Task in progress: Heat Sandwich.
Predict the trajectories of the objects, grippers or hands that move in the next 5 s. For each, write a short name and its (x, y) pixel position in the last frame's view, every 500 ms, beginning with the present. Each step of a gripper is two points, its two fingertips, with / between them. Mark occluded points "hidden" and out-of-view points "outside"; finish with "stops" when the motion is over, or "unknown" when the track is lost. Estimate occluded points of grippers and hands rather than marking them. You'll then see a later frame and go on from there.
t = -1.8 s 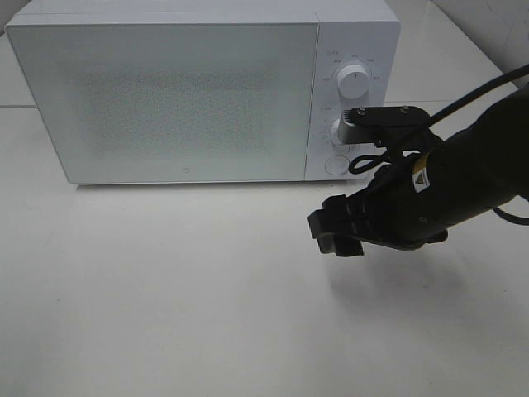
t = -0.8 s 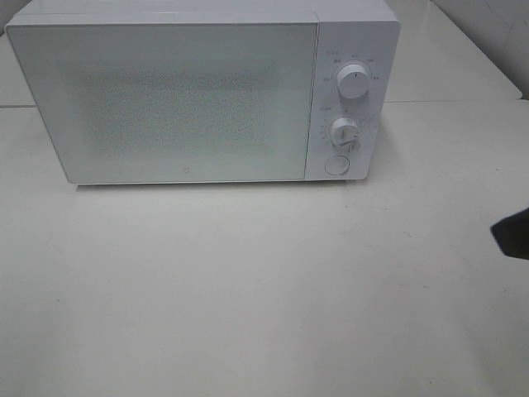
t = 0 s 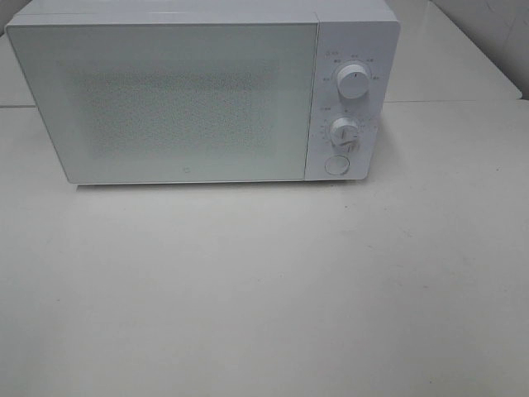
black robot gripper: outside outside outside outside outside outside (491, 70)/(499, 56) (468, 106)/(476, 94) (398, 146)/(405, 138) (344, 175)/(350, 174) (335, 173)/(342, 171)

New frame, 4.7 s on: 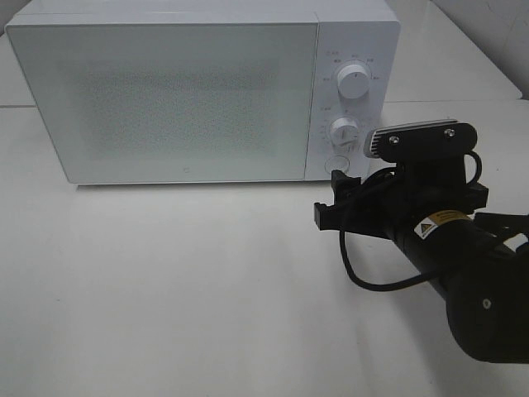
white microwave door: (175, 103) (175, 103) (175, 103) (175, 103) (175, 103) (175, 103) (175, 103) (175, 103) (175, 103) (174, 106) (153, 138)
black robot gripper: (335, 175)/(341, 174) (336, 171)/(342, 169) (349, 183)/(353, 178) (362, 194)/(363, 188) (361, 193)/(361, 186) (350, 183)/(350, 176) (340, 173)/(340, 167) (335, 169)/(335, 163) (334, 168)/(334, 162) stops

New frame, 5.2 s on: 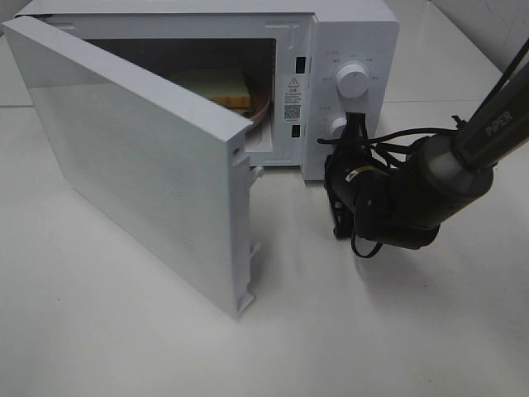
white microwave door: (139, 159) (110, 180) (99, 188) (94, 192) stops
black robot gripper: (332, 166)/(332, 160) (332, 167)/(332, 161) (332, 167)/(332, 161) (332, 180)/(333, 176) (332, 201)/(335, 201) (332, 222)/(336, 226) (335, 257)/(343, 261) (353, 274)/(365, 277) (376, 259)/(400, 251) (377, 247)/(425, 246) (369, 246)/(414, 245)

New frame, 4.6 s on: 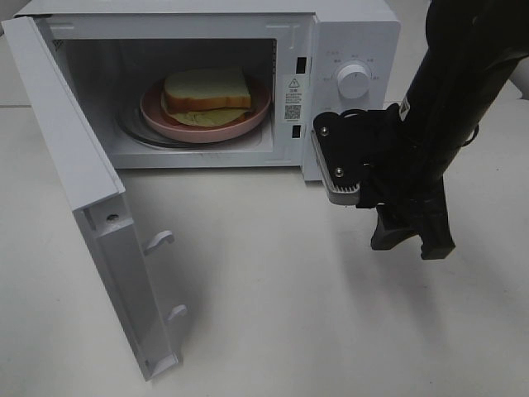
black robot gripper: (377, 245)/(430, 245) (367, 246)/(411, 245) (349, 237)/(384, 235) (297, 190)/(327, 188) (257, 162)/(280, 160) (234, 154)/(251, 145) (215, 151)/(225, 132) (213, 147)/(221, 131) (217, 144)/(220, 135) stops

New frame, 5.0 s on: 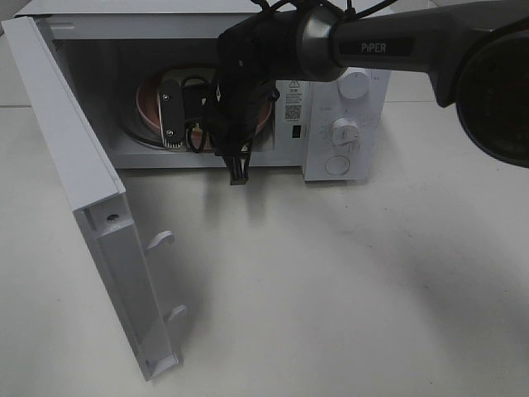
pink plate with sandwich: (204, 104) (203, 112) (200, 125) (200, 132) (211, 136) (254, 152) (305, 171) (357, 190) (434, 186) (504, 167) (503, 168)
black robot gripper: (216, 141)/(218, 135) (218, 148)/(221, 142) (222, 160)/(225, 154) (231, 170)/(235, 164) (252, 175)/(255, 169) (307, 192)/(311, 185) (371, 212)/(375, 204) (435, 233)/(439, 223) (513, 231)/(513, 221) (527, 215)/(527, 207) (503, 218)/(505, 210)

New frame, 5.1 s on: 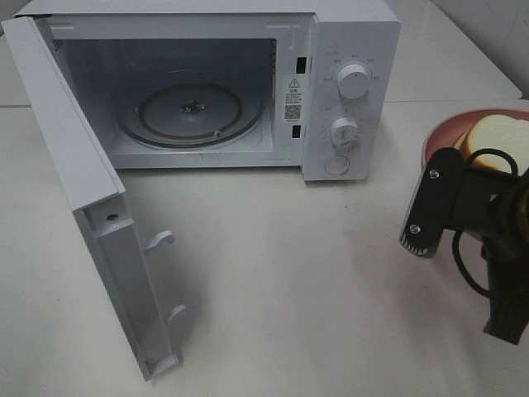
pink plate with sandwich: (499, 170) (514, 176) hidden (527, 223) (527, 232) stops
black robot gripper: (496, 220)/(498, 212) (490, 221)/(494, 213) (500, 229)/(504, 222) (501, 245)/(505, 239) (502, 261)/(506, 253) (500, 265)/(511, 254) (486, 260)/(520, 243) (492, 238)/(526, 220) (515, 207)/(527, 194) outside outside

